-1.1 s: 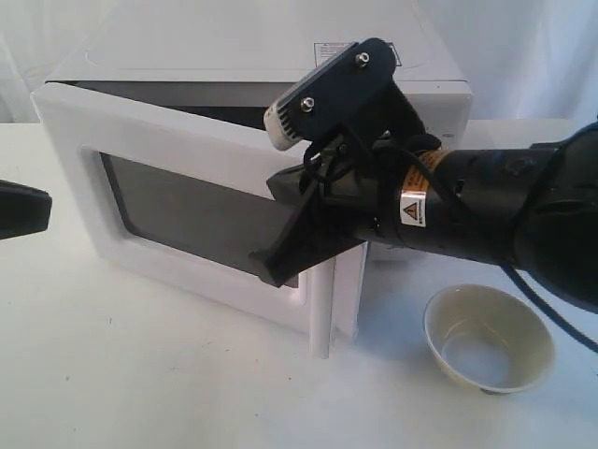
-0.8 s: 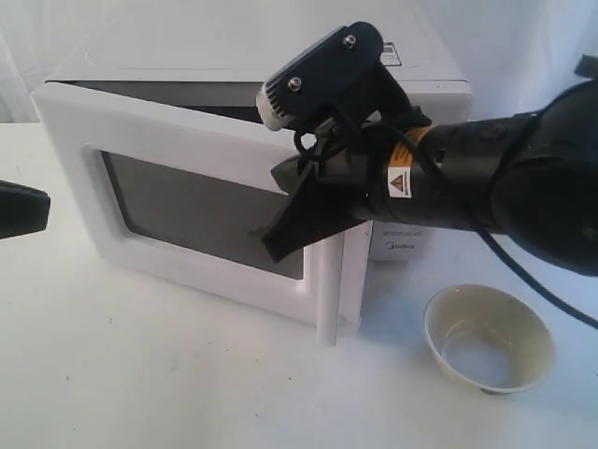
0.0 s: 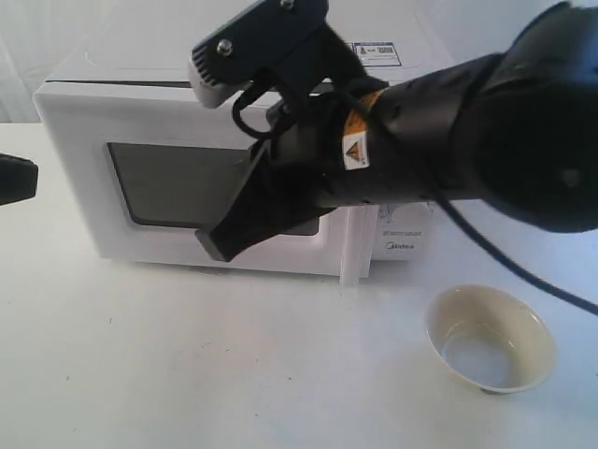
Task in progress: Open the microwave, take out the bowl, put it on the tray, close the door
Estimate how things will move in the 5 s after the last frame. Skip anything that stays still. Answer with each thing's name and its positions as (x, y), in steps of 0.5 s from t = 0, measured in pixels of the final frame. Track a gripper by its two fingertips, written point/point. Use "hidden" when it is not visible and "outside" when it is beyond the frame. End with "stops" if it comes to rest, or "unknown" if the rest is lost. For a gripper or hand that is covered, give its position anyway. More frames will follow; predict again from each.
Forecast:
robot's right gripper: (240, 178)/(240, 178) (301, 158)/(302, 158) (307, 144)/(307, 144) (277, 141)/(277, 141) (236, 116)/(236, 116) (295, 76)/(295, 76) outside outside (453, 88)/(453, 88) outside outside

